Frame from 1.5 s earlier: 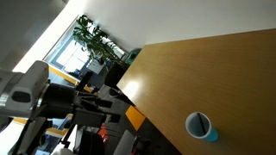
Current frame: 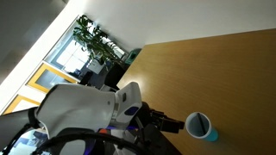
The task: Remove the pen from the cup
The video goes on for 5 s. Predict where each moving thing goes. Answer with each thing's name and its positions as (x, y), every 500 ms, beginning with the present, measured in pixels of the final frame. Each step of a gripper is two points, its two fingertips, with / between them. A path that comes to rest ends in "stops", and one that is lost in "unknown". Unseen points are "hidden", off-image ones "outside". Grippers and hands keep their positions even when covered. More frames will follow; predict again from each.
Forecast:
gripper: (183, 124)/(164, 116) (186, 125)/(167, 116) (187, 127)/(168, 118) (191, 133)/(172, 122) (199, 127)/(179, 118) (205, 129)/(184, 121) (203, 127)/(194, 123) (202, 123)/(192, 120) (201, 123)/(194, 121) stops

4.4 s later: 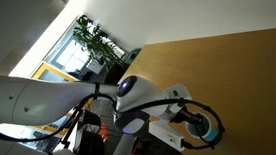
black pen: (201, 124) (201, 124) (201, 124) (202, 123) (203, 123) (202, 126) (201, 128) (200, 127) (198, 126) (196, 124) (195, 120)
gripper: (202, 124)/(195, 122) (202, 124)/(196, 122) (203, 124)/(197, 123) (203, 124)/(201, 123) (203, 123)/(201, 123) (203, 127)/(201, 126) (201, 129)/(199, 129) (200, 128)/(198, 127) (198, 128)/(196, 128) (195, 124)/(193, 123) (193, 119)/(191, 118)

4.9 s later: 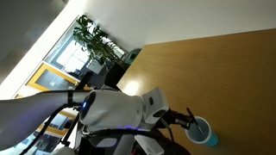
black pen: (195, 121) (195, 116) (189, 107) (180, 95) (178, 86) (186, 80) (190, 78) (191, 77) (192, 77) (191, 76) (193, 81)
gripper: (193, 120)/(191, 119) (192, 115)/(190, 114) (189, 108)/(187, 107) (178, 92)/(176, 92) (176, 80)/(174, 80) (186, 73)/(184, 74) (192, 72)/(190, 72) (194, 73)/(192, 73) (192, 72)/(190, 72) (190, 71)/(188, 71) (192, 76)/(191, 76)

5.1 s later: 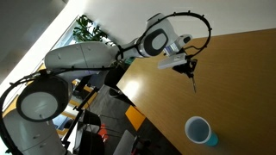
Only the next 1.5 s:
black pen: (193, 82) (195, 84) (204, 84) (206, 84)
gripper: (193, 76)/(191, 77) (195, 80)/(194, 80) (199, 78)/(191, 79) (201, 74)/(185, 76)

